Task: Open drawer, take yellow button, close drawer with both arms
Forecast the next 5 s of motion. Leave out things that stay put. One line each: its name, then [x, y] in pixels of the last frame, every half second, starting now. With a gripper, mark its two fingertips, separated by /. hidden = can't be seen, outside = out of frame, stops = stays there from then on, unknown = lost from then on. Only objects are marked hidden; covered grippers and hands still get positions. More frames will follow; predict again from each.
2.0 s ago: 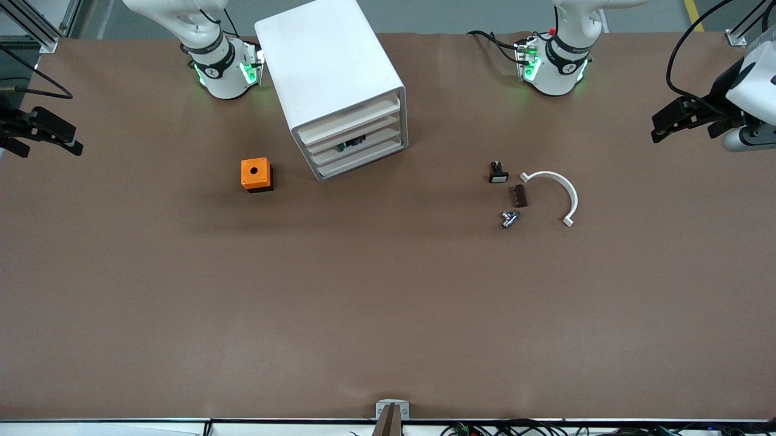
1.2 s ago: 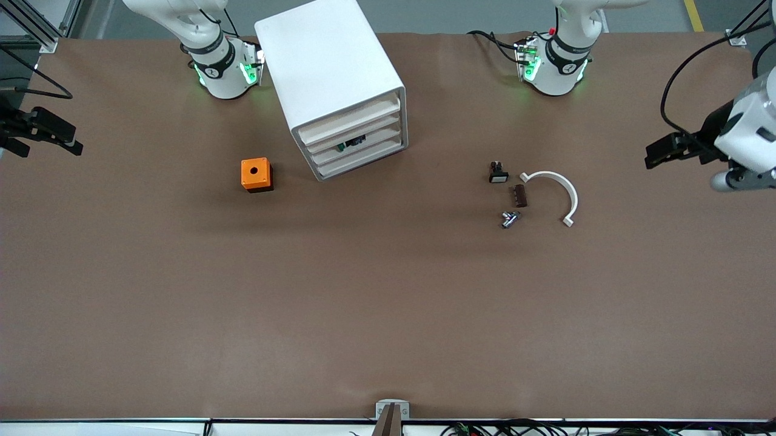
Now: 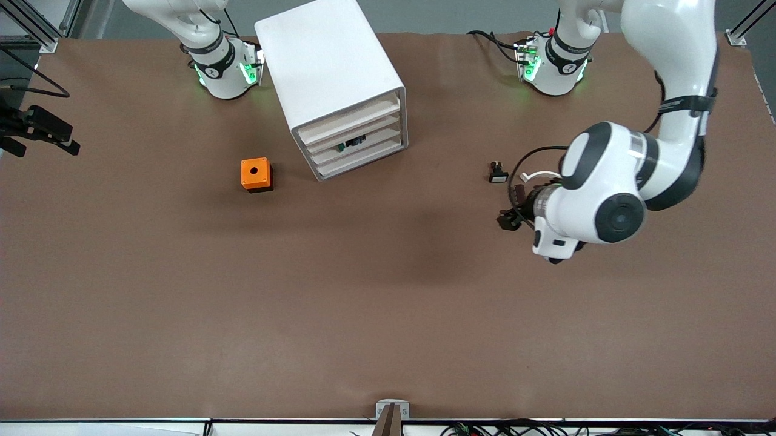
white drawer: [335, 80] [335, 80] [335, 80] [335, 80] [335, 80] [335, 80] [335, 80] [357, 129] [363, 145] stops
robot's left gripper: [505, 213]/[536, 191] [442, 195]/[465, 167] [415, 179]/[423, 144] [387, 164]/[384, 133] [370, 140]/[366, 118] [366, 128]/[361, 113] [362, 119]/[361, 115] [384, 160]/[383, 156] [391, 185]/[388, 177] [436, 226]/[430, 198] [497, 245]/[491, 214]
robot's right gripper: [27, 153]/[77, 151] [51, 178]/[97, 176] [58, 201]/[102, 202] [65, 199]/[106, 204] [90, 193]/[129, 206] [92, 192]/[130, 206] [92, 192]/[130, 206] [92, 191]/[130, 205] [113, 187]/[148, 207] [183, 176]/[212, 204] [262, 161]/[287, 192]

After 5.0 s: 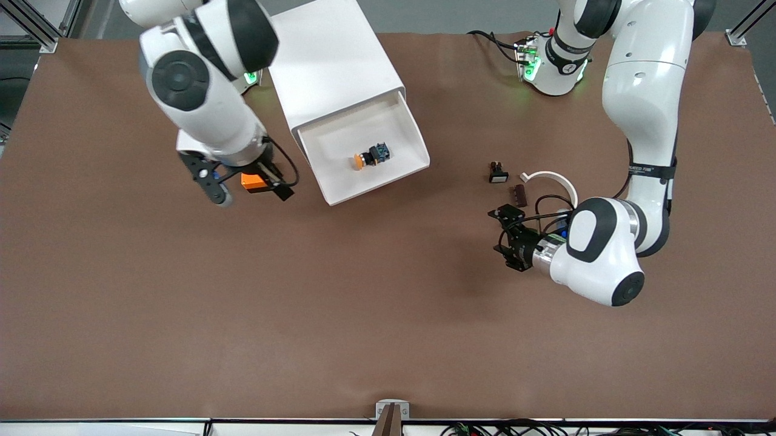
white drawer: [363, 145] [363, 145] [363, 145] [363, 145] [363, 145] [363, 145] [363, 145] [363, 145] [363, 145] [361, 142] [347, 113]
yellow push button with dark body: [372, 156] [372, 156] [372, 156] [372, 156] [372, 156] [372, 156] [372, 157] [370, 158] [310, 172] [185, 208] [100, 239]
robot's left gripper: [497, 245]/[491, 214] [521, 253]/[529, 218] [527, 254]/[551, 225] [511, 257]/[544, 238] [488, 244]/[522, 229] [477, 234]/[512, 220] [448, 226]/[482, 212] [437, 225]/[470, 210] [417, 226]/[449, 211] [378, 198]/[411, 186] [352, 160]/[384, 147]
robot's right gripper: [262, 161]/[287, 192] [320, 151]/[340, 183] [347, 148]/[363, 179] [361, 142]/[377, 173] [369, 138]/[383, 165] [369, 139]/[382, 165] [366, 144]/[380, 169] [370, 152]/[378, 165] [322, 163]/[334, 176] [186, 198]/[202, 207] [95, 235]/[114, 238]

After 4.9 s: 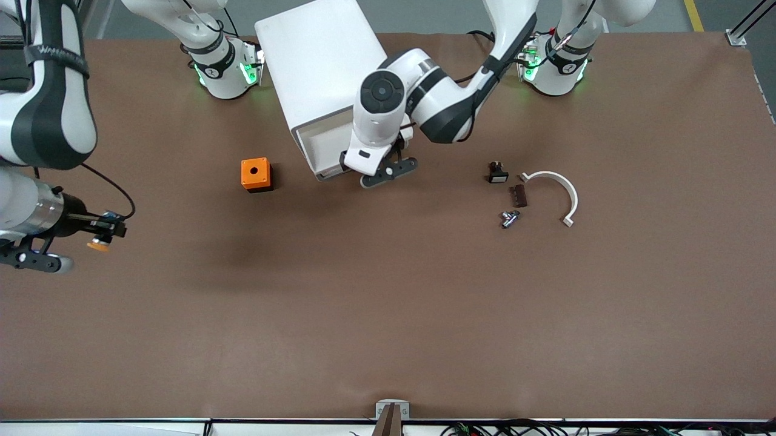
white drawer: [349, 119] [335, 80] stops
yellow push button with dark body: [103, 235] [79, 260] [90, 263] [101, 266] [110, 268] [115, 269] stops
robot's left gripper: [353, 166]/[386, 153] [344, 134]/[375, 121] [359, 162]/[390, 145] [456, 230]/[488, 207] [568, 238]/[604, 217] [637, 193]/[683, 180] [663, 130]/[715, 124] [656, 123]/[709, 117] [659, 116]/[712, 111] [667, 115]/[719, 108] [666, 114]/[718, 108]
robot's right gripper: [102, 230]/[120, 233] [78, 256]/[95, 257] [92, 262]/[107, 261] [103, 268]/[117, 266] [107, 268]/[121, 267] [103, 269]/[127, 266] [100, 269]/[131, 267] [111, 252]/[146, 256] [76, 219]/[118, 223] [57, 194]/[102, 197] [55, 195]/[100, 199]

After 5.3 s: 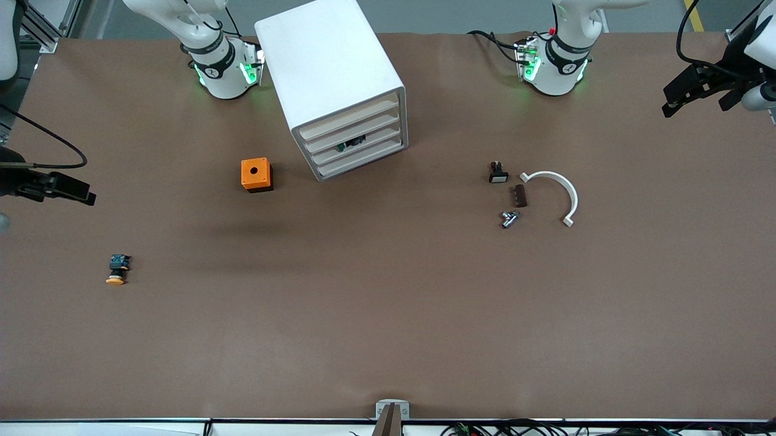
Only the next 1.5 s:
robot's right gripper: [46, 197]/[92, 200] [19, 174]/[69, 178] [18, 145]/[67, 149] [31, 133]/[77, 136]

